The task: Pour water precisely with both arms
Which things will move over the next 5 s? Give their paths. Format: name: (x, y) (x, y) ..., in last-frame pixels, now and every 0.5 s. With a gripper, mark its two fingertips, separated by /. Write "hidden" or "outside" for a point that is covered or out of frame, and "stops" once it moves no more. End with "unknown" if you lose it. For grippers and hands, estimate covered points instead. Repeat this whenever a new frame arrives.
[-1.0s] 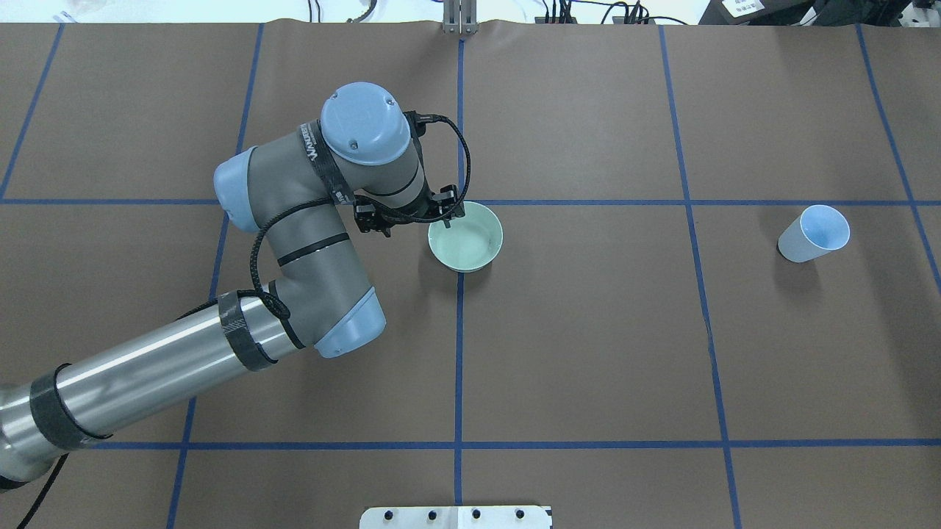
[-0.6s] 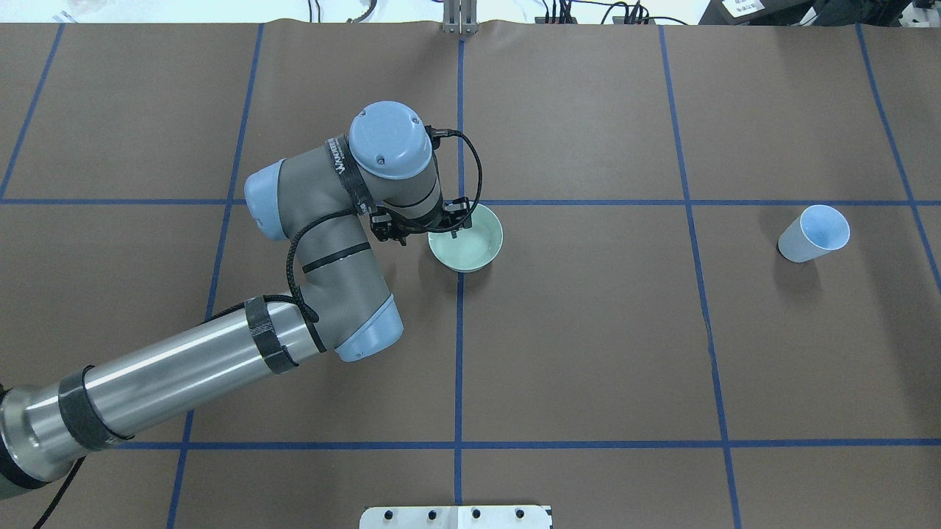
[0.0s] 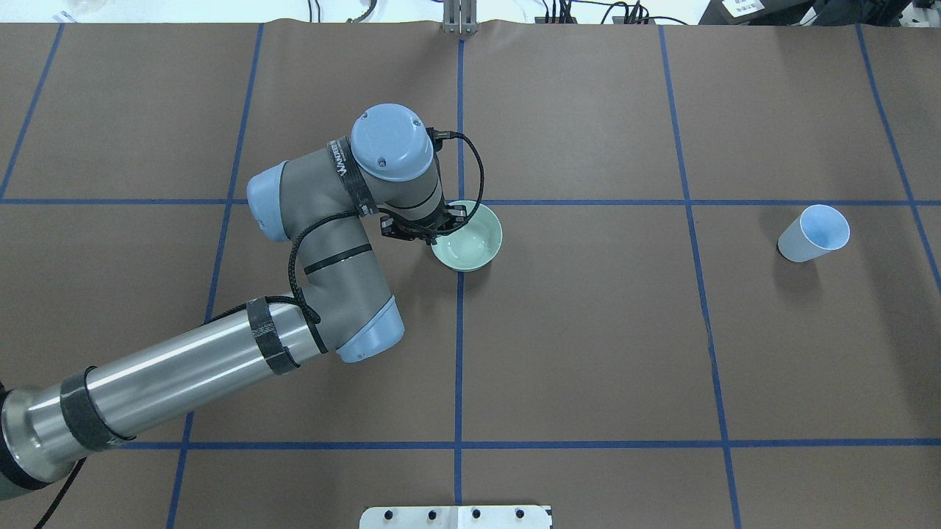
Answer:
pale green bowl: (466, 237) (450, 209) (403, 182) (270, 175) (156, 193) (105, 230) (78, 260) stops
robot's left gripper: (428, 239)/(434, 238) (430, 223)/(431, 223) (368, 183)/(369, 183) (232, 170)/(233, 170) (118, 184)/(119, 185) (54, 233)/(55, 233) (40, 253)/(41, 253) (32, 249)/(51, 253) outside/(40, 225) outside outside

